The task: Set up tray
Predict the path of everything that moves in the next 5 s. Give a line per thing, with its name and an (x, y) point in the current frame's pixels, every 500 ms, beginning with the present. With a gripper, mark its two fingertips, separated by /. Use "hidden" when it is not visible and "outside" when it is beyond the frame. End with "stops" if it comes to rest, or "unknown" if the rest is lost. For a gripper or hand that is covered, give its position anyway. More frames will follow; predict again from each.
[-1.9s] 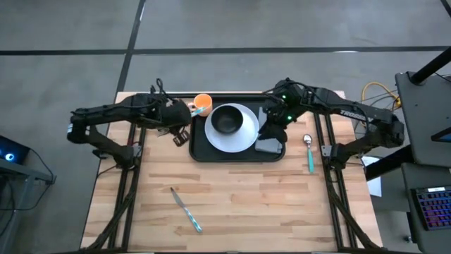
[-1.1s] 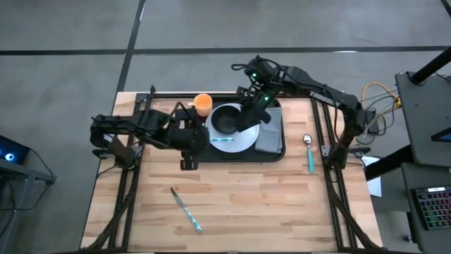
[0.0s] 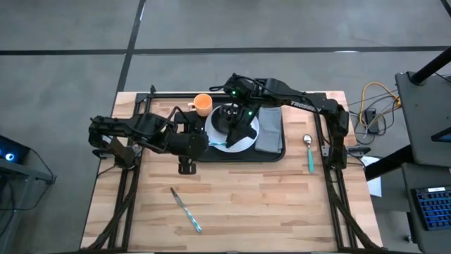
fork with teal handle: (206, 143) (206, 126) (203, 97) (193, 86) (183, 87) (177, 90) (176, 95) (183, 94) (202, 98) (219, 103) (222, 104)
robot's left gripper: (202, 143)/(202, 143) (188, 121)/(192, 130) (175, 101)/(184, 110) (184, 97)/(192, 105) (187, 101)/(192, 111) (201, 104)/(206, 115) (204, 108)/(204, 109) (205, 101)/(206, 102) (218, 102)/(219, 102) (222, 100)/(223, 101) (224, 101)/(224, 101)
robot's right gripper: (227, 147)/(227, 147) (231, 132)/(231, 131) (230, 107)/(230, 106) (214, 99)/(214, 98) (203, 103)/(203, 102) (199, 111)/(199, 110) (200, 116)/(199, 115) (220, 108)/(223, 99) (217, 105)/(220, 97) (226, 105)/(227, 98) (225, 107)/(227, 100)

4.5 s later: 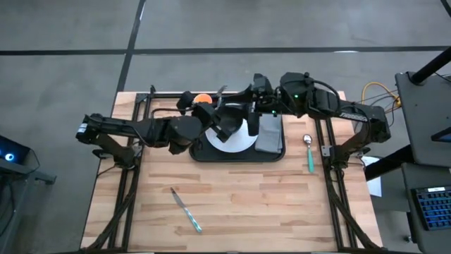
fork with teal handle: (219, 103) (222, 104) (229, 103) (238, 97) (260, 100) (264, 123) (262, 133) (261, 132) stops
robot's left gripper: (222, 100)/(223, 101) (224, 101)/(224, 101) (228, 104)/(229, 104) (231, 106)/(231, 106) (221, 103)/(227, 111) (197, 91)/(204, 101) (185, 90)/(191, 101) (185, 97)/(189, 108) (186, 99)/(190, 111) (186, 99)/(190, 111) (181, 102)/(186, 111)
robot's right gripper: (226, 105)/(227, 98) (225, 107)/(227, 100) (225, 108)/(227, 102) (226, 105)/(226, 104) (255, 105)/(255, 105) (261, 120)/(261, 120) (258, 131)/(258, 131) (259, 131)/(259, 132) (261, 131)/(261, 131) (261, 130)/(264, 131) (264, 124)/(267, 124)

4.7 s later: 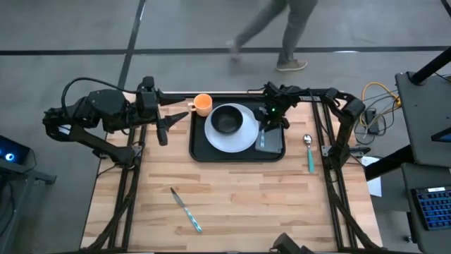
knife with teal handle: (186, 210) (186, 210) (186, 210) (186, 210) (186, 210) (186, 210) (186, 210) (186, 210) (186, 210) (188, 207) (199, 198)
robot's left gripper: (186, 99)/(190, 111) (174, 118)/(180, 123) (174, 172)/(181, 174) (181, 202)/(188, 204) (188, 211)/(195, 212) (197, 222)/(205, 221) (202, 222)/(209, 220) (186, 219)/(194, 217) (190, 215)/(197, 212) (190, 214)/(194, 213) (197, 212)/(198, 212)
robot's right gripper: (259, 131)/(263, 132) (267, 120)/(270, 120) (267, 127)/(270, 124) (266, 129)/(270, 125) (266, 130)/(270, 127) (266, 133)/(269, 129) (266, 138)/(268, 133) (266, 137)/(268, 132) stops

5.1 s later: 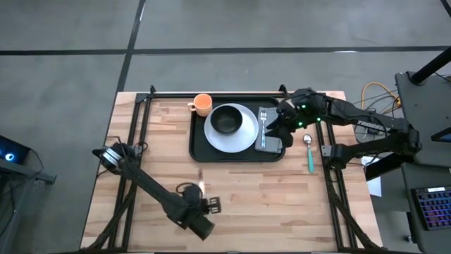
knife with teal handle: (202, 195) (226, 157) (239, 141) (241, 141) (246, 139) (255, 132) (265, 126) (268, 128) stops
robot's left gripper: (203, 207)/(204, 207) (225, 174)/(225, 174) (234, 147)/(235, 148) (239, 145)/(239, 146) (239, 149)/(239, 150) (219, 130)/(222, 135) (201, 121)/(204, 126) (190, 118)/(193, 123) (191, 122)/(193, 128) stops
robot's right gripper: (265, 135)/(266, 130) (270, 128)/(267, 120) (249, 140)/(245, 132) (236, 146)/(231, 139) (237, 145)/(236, 144) (251, 123)/(251, 123) (259, 123)/(259, 123) (267, 131)/(267, 131) stops

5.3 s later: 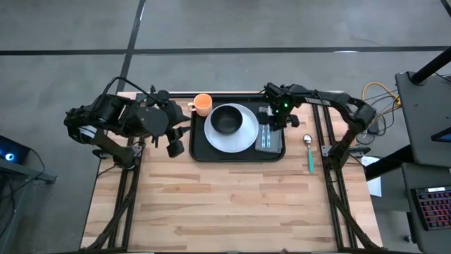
spoon with teal handle: (309, 153) (309, 153) (309, 153) (309, 153) (309, 153) (309, 153) (306, 153) (297, 138) (277, 123) (253, 125) (245, 126)
robot's left gripper: (191, 120)/(193, 126) (189, 112)/(191, 117) (190, 112)/(191, 118) (190, 123)/(191, 129) (186, 126)/(187, 132) (181, 129)/(181, 134) (178, 127)/(178, 133) (184, 122)/(185, 128) (204, 126)/(203, 132) (232, 134)/(231, 141) (247, 125)/(247, 132)
robot's right gripper: (269, 132)/(271, 132) (293, 143)/(297, 143) (298, 153)/(303, 154) (302, 160)/(306, 160) (303, 159)/(309, 160) (305, 160)/(311, 161) (309, 164)/(310, 164) (307, 159)/(308, 159) (274, 133)/(274, 132) (244, 133)/(244, 131) (238, 136)/(238, 135)

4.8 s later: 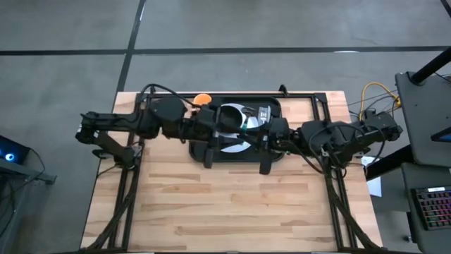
spoon with teal handle: (245, 126) (245, 127) (246, 128) (246, 126) (245, 124) (245, 123) (245, 123) (244, 116) (243, 107) stops
robot's left gripper: (245, 130)/(245, 136) (241, 125)/(241, 131) (244, 121)/(244, 127) (239, 126)/(239, 133) (241, 123)/(241, 129) (245, 125)/(244, 132) (248, 129)/(248, 131) (245, 116)/(245, 117) (245, 110)/(245, 112) stops
robot's right gripper: (239, 136)/(239, 134) (244, 132)/(244, 130) (240, 132)/(241, 131) (241, 129)/(241, 128) (240, 131)/(241, 129) (240, 129)/(241, 128) (240, 131)/(240, 129) (251, 118)/(255, 109) (240, 114)/(245, 107) (241, 113)/(244, 107) (242, 110)/(244, 106)

